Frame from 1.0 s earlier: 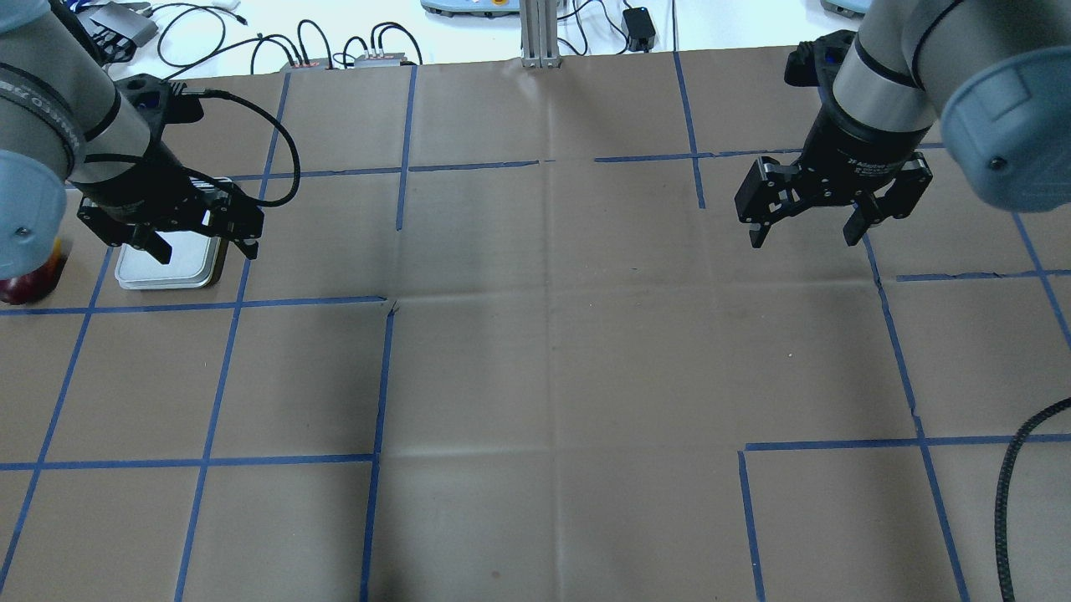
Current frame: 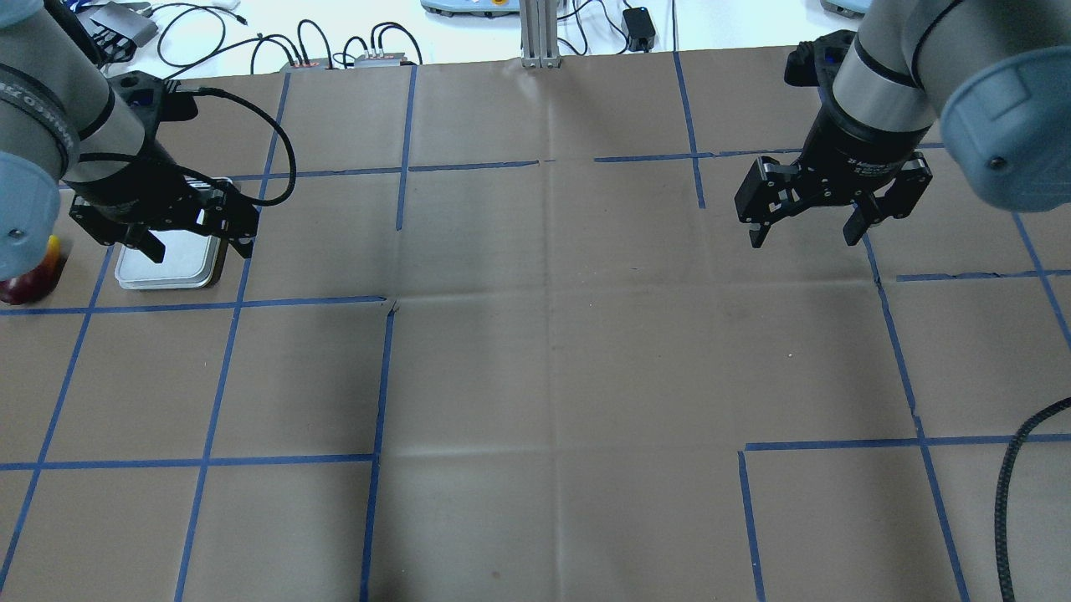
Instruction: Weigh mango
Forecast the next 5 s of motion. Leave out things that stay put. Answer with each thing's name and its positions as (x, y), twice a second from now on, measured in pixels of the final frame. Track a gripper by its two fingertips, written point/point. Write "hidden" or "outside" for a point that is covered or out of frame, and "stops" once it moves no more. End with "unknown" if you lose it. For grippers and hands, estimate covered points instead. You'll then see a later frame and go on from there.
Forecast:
red-yellow mango: (30, 269) (30, 269) (30, 269) (30, 269) (30, 269) (30, 269) (30, 269) (30, 269) (30, 269) (28, 270) (52, 257)
robot's left gripper: (167, 255)/(247, 251) (169, 249)/(249, 244) (184, 250)/(264, 245) (184, 251)/(264, 248) (153, 259)/(231, 250) (86, 266)/(155, 254) (33, 236)/(92, 234) outside/(40, 235) (11, 254)/(60, 254) (7, 273)/(51, 274) (9, 266)/(44, 267)

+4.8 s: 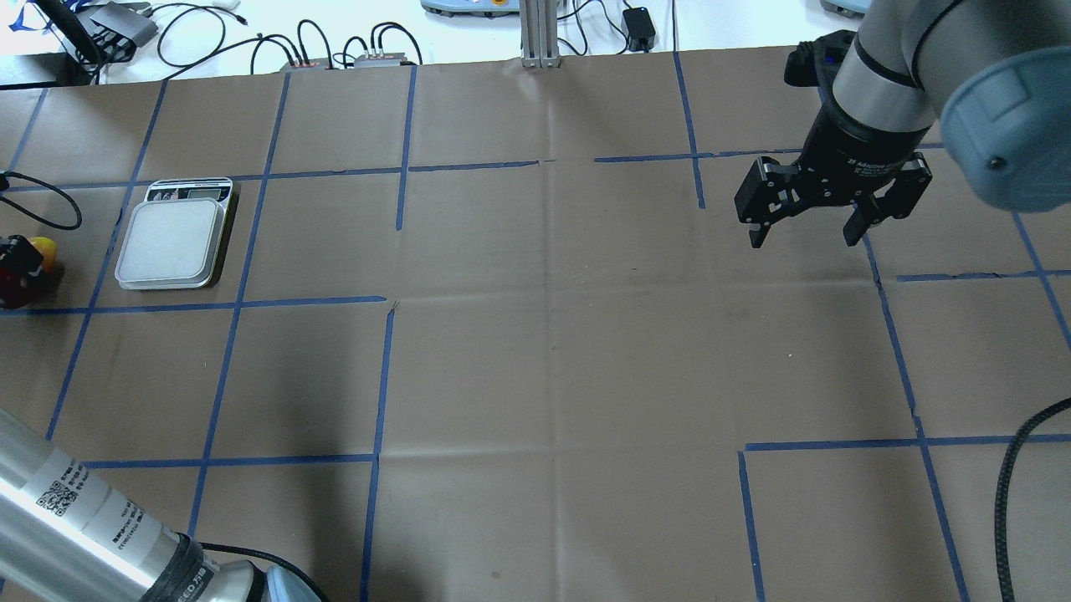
red-yellow mango: (23, 273) (96, 233) (150, 210) (159, 222) (141, 221) stops
robot's left gripper: (8, 279)/(43, 280) (64, 224)/(100, 226) (140, 220)/(176, 221) (142, 230)/(178, 231) (126, 229)/(162, 229) (130, 226)/(166, 227) (117, 225)/(169, 226) (82, 181)/(146, 182) (165, 175)/(246, 169) (211, 202)/(294, 195) (204, 220)/(287, 215)

